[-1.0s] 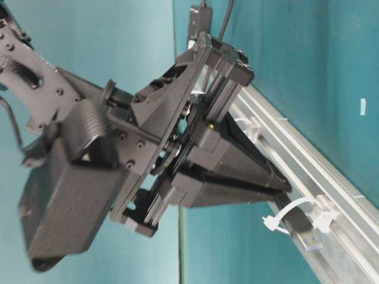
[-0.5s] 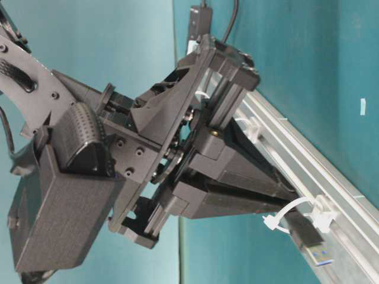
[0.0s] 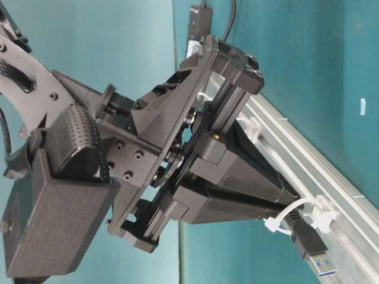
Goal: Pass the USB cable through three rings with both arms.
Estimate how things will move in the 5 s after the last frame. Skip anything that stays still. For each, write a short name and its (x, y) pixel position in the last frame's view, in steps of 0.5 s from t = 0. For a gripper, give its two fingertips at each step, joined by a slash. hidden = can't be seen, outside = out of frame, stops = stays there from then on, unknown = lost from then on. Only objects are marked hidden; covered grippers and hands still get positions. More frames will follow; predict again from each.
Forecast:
black USB cable: (251, 164) (250, 164) (249, 164) (249, 163) (249, 163) (248, 163) (248, 163) (244, 162) (240, 160) (237, 155) (235, 148)
left gripper: (303, 204)/(291, 214) (301, 205)/(290, 214) (300, 205)/(289, 214) (300, 205)/(289, 214) (301, 204)/(290, 213) (301, 200)/(289, 210) (300, 195)/(287, 206) (274, 183)/(252, 201) (248, 171)/(217, 197) (224, 155)/(188, 183) (208, 141)/(176, 163)
right gripper: outside outside (305, 253)/(282, 244) (334, 240)/(316, 233) (341, 240)/(326, 233) (345, 244)/(330, 235) (345, 244)/(330, 235) outside outside outside outside

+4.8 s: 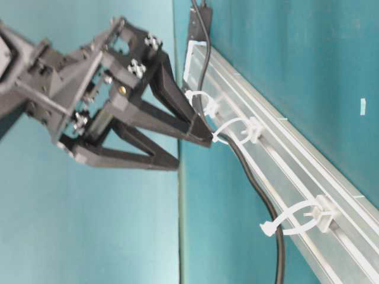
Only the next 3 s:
black USB cable: (235, 148) (235, 148) (230, 142) (236, 151) (242, 158) stops
left gripper: (211, 142)/(178, 164) (204, 139)/(171, 160) (204, 138)/(172, 159) (149, 143)/(127, 149) (92, 140)/(78, 137) (33, 101)/(23, 101) (4, 37)/(0, 35)

